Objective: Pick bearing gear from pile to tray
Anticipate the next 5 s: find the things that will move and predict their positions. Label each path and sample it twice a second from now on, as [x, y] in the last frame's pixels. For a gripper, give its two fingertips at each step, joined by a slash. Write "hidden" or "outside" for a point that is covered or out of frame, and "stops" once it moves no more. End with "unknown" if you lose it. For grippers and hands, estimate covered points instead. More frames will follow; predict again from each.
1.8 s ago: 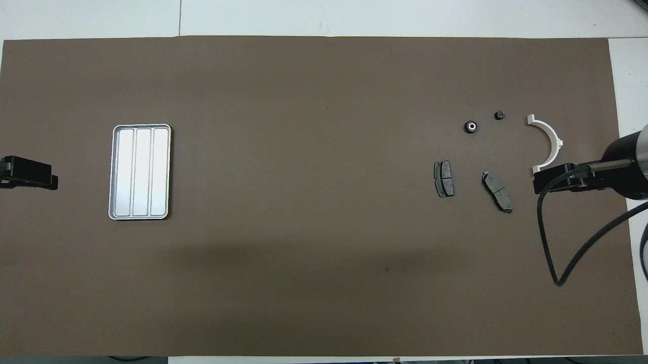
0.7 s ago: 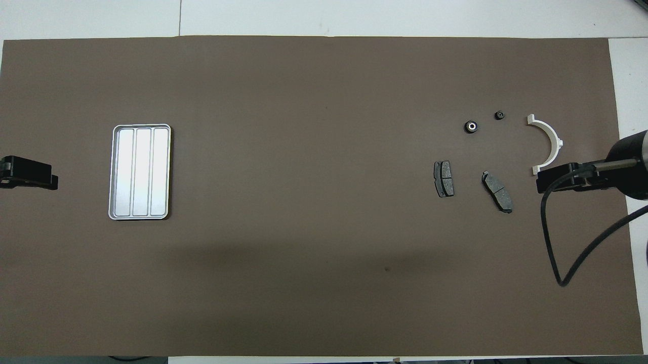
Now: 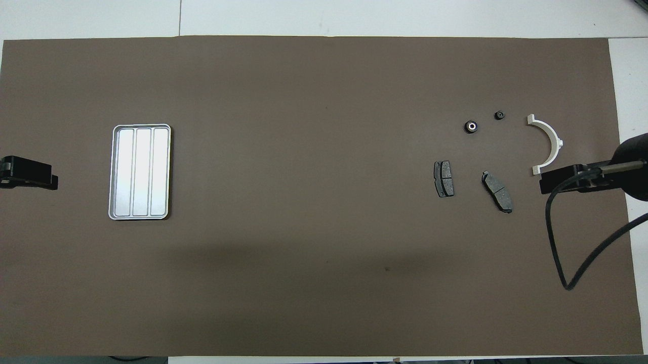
robot's left gripper: [49, 182]/outside [49, 182]/outside [50, 182]/outside [50, 180]/outside [68, 180]/[10, 185] [98, 182]/[44, 189] [115, 186]/[61, 191] [148, 179]/[99, 187] [158, 178]/[110, 186] stops
robot's right gripper: [605, 182]/[546, 187] [565, 165]/[514, 165] [511, 144]/[471, 138] [491, 136]/[455, 130] [486, 130]/[452, 123] [487, 128]/[458, 122] [480, 126]/[466, 123] [479, 126]/[467, 123] [494, 128]/[480, 126] [455, 146]/[439, 142] [355, 188]/[341, 180]

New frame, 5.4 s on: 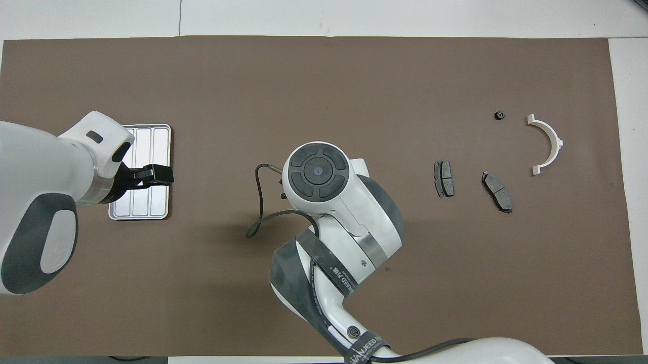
robot's left gripper: [164, 178]/[118, 187] [165, 179]/[120, 189] [167, 181]/[122, 190] [175, 176]/[133, 187] [196, 173]/[155, 185] [269, 179]/[231, 192] [311, 187]/[277, 198] [319, 201]/[285, 211] [313, 204]/[286, 213] [301, 201]/[289, 204] [203, 161]/[188, 164]
robot's right gripper: [320, 205]/[307, 197] [307, 210]/[296, 202] [307, 207]/[296, 200] [311, 208]/[293, 195] [359, 172]/[327, 150] [467, 133]/[428, 120] [531, 127]/[493, 120] [526, 128]/[491, 120] [521, 128]/[488, 119] [518, 125]/[489, 117] [512, 123]/[490, 116]

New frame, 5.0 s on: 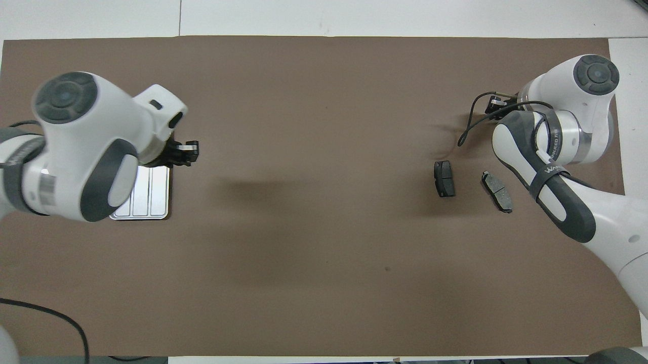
larger black bearing gear: hidden [118, 173] [135, 188] [141, 193] [141, 193] [141, 193] [141, 193] [141, 193] [141, 193] [141, 193] hidden
robot's left gripper: [191, 160]/[176, 162] [113, 172]/[99, 171] [134, 188]/[121, 187] [142, 194]/[129, 193] [145, 195]/[132, 194] [152, 195]/[123, 193] [145, 187]/[109, 184] [142, 182]/[105, 179] [147, 182]/[110, 180] [168, 178]/[132, 179] [252, 184]/[216, 191]
robot's right gripper: [511, 122]/[491, 116] [504, 118]/[495, 115] [505, 122]/[497, 119] [500, 126]/[489, 123] [418, 153]/[407, 148] [342, 181]/[334, 174] [324, 193]/[317, 186] [315, 192]/[309, 186] [318, 193]/[308, 184] [344, 180]/[318, 154] [427, 135]/[389, 116]

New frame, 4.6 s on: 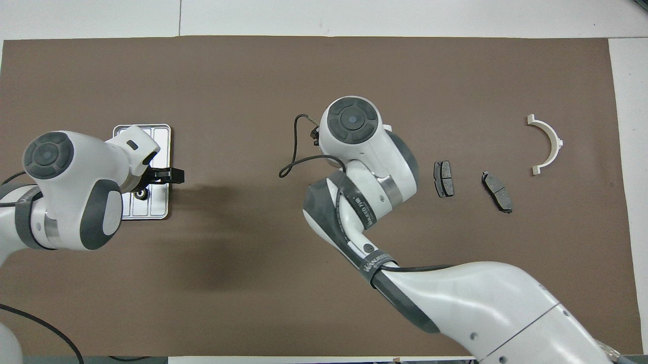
smaller black bearing gear: hidden [312, 188] hidden hidden hidden hidden hidden hidden hidden [142, 153] [143, 154]
robot's left gripper: [185, 177]/[148, 180] [270, 185]/[234, 194] [309, 189]/[275, 199] [318, 183]/[284, 193] [320, 185]/[290, 193] [316, 189]/[296, 194] [300, 183]/[292, 185] [191, 144]/[181, 146] [125, 147]/[116, 147] [140, 152]/[131, 152] [144, 156]/[136, 156]
robot's right gripper: [359, 165]/[332, 140] [454, 126]/[413, 112] [525, 108]/[479, 107] [526, 108]/[480, 107] [536, 104]/[490, 111] [578, 133]/[522, 142] [583, 166]/[527, 174] [584, 165]/[528, 173] [582, 174]/[526, 177] stops

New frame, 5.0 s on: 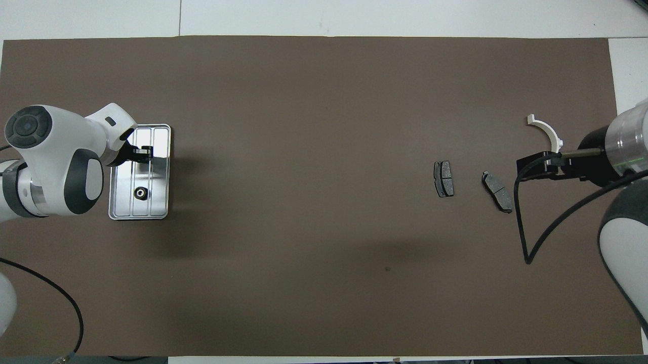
robot's left gripper: [144, 156]/[136, 156] [145, 148]/[110, 149] [101, 132]/[54, 143] [97, 166]/[43, 176] [94, 171]/[39, 178] [78, 166]/[21, 174] [79, 165]/[22, 172] [86, 166]/[29, 171] [87, 170]/[30, 175] [87, 172]/[30, 177] [94, 171]/[39, 177]

